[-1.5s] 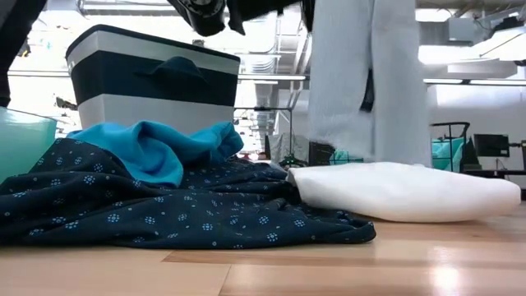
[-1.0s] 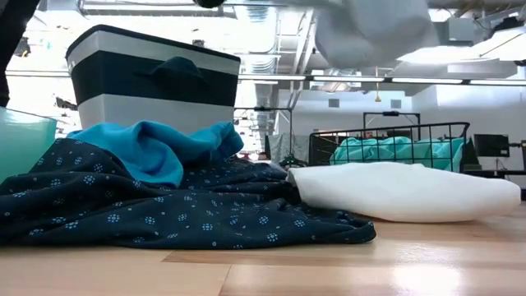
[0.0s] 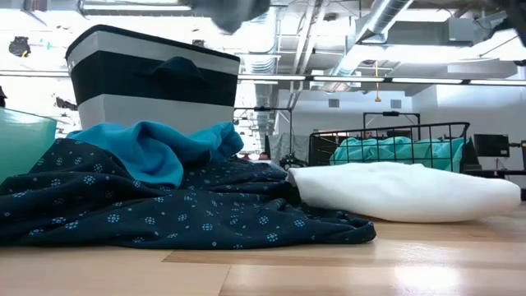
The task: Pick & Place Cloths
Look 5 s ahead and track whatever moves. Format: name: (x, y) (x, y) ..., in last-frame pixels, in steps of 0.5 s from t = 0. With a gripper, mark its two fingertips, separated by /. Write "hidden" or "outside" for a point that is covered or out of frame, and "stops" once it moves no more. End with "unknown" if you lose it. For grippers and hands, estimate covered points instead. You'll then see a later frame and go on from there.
light gray cloth: (230, 3) (216, 18) (202, 33) (191, 45) hidden hidden hidden hidden hidden hidden hidden
bright blue cloth: (158, 149) (158, 149) (158, 149) (158, 149) (158, 149) (158, 149) (158, 149) (158, 149) (156, 150) (166, 116) (174, 44)
robot's left gripper: outside outside (187, 40)/(187, 40) (180, 42)/(186, 41) (160, 46)/(170, 37) outside (227, 11)/outside (231, 107)/(244, 106) (203, 159)/(210, 162) (244, 47)/(244, 47) outside
robot's right gripper: outside outside (214, 58)/(216, 60) (208, 33)/(217, 42) (244, 24)/(247, 31) outside outside outside outside outside outside

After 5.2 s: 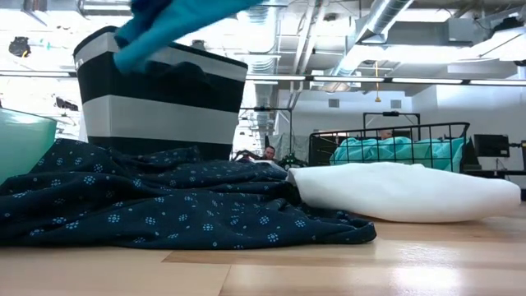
bright blue cloth: (177, 15) (203, 22) (214, 34) (213, 33) (212, 23) (216, 20) (267, 10) (362, 37) (373, 66) (388, 105) (406, 141)
robot's right gripper: outside outside outside outside outside outside outside (350, 21)/(350, 21) (357, 44)/(357, 44) (376, 115)/(376, 115) (391, 166)/(391, 166)

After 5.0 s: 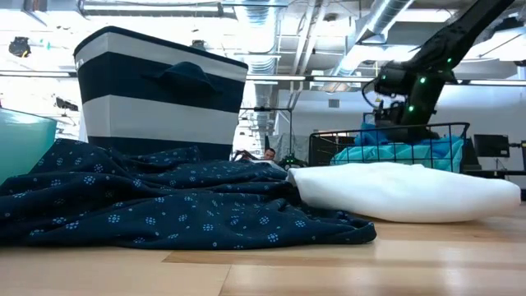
white cloth: (403, 192) (403, 192) (403, 192) (403, 192) (403, 192) (400, 193) (393, 174) (355, 87) (290, 2) (271, 1) (286, 15)
robot's left gripper: outside outside outside (299, 4)/outside (353, 86)/(374, 67) (372, 155)/(398, 146) (366, 192)/(374, 190) (359, 23)/(360, 22) outside outside outside
robot's right gripper: (391, 166)/(391, 166) (391, 167)/(397, 166) (371, 102)/(386, 105) (381, 32)/(393, 46) (393, 23)/(404, 42) (393, 22)/(403, 41) (395, 23)/(405, 42) outside/(394, 24) outside outside outside

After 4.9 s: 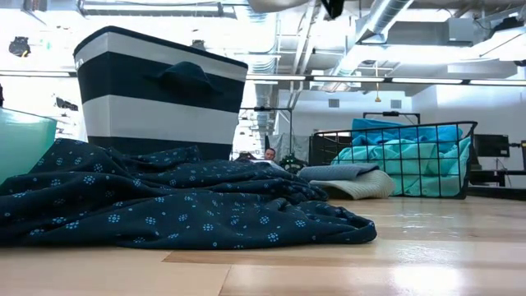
white cloth: (275, 2) (329, 66) (373, 120) (378, 131) (378, 131) (378, 139) (379, 146) (381, 136) stops
robot's left gripper: outside outside outside outside outside outside outside outside (278, 66)/(293, 55) (280, 144)/(294, 147) (269, 194)/(285, 201)
robot's right gripper: outside (348, 34)/(349, 35) (379, 128)/(380, 129) (384, 126)/(391, 128) (373, 80)/(380, 81) (386, 141)/(386, 141) (398, 158)/(398, 158) (369, 93)/(372, 95) (362, 29)/(366, 39) (374, 5)/(376, 18) outside/(385, 13)

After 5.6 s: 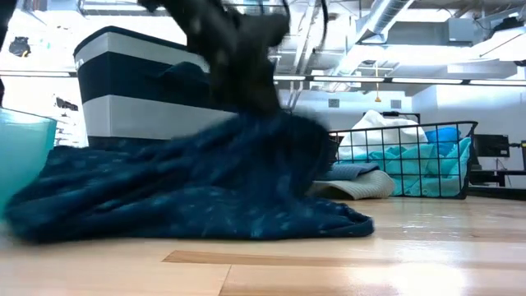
navy patterned cloth: (193, 186) (237, 128) (233, 109) (236, 96) (267, 41) (269, 13) (247, 34) (222, 64) (197, 95) (195, 96) (191, 94)
robot's left gripper: (283, 125)/(283, 125) outside outside outside outside outside outside outside outside outside (254, 90)/(252, 104)
robot's right gripper: outside outside outside outside outside outside outside (200, 44)/(201, 46) outside outside outside

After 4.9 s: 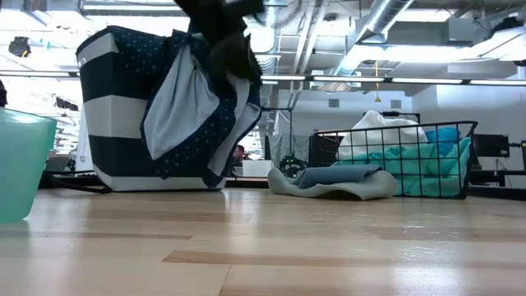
navy patterned cloth: (194, 95) (182, 92) (176, 55) (164, 47) (164, 48) (161, 49) (154, 48) hidden hidden hidden hidden
robot's left gripper: (261, 74)/(261, 84) (239, 88)/(235, 101) (187, 12)/(187, 12) (170, 63)/(170, 63) outside (196, 46)/(204, 42) (181, 56)/(182, 56) (161, 101)/(161, 101) (171, 112)/(171, 112) (155, 31)/(161, 29) (166, 76)/(173, 70)
robot's right gripper: outside outside outside outside outside outside outside outside outside/(300, 9) outside/(313, 18) outside/(311, 4)

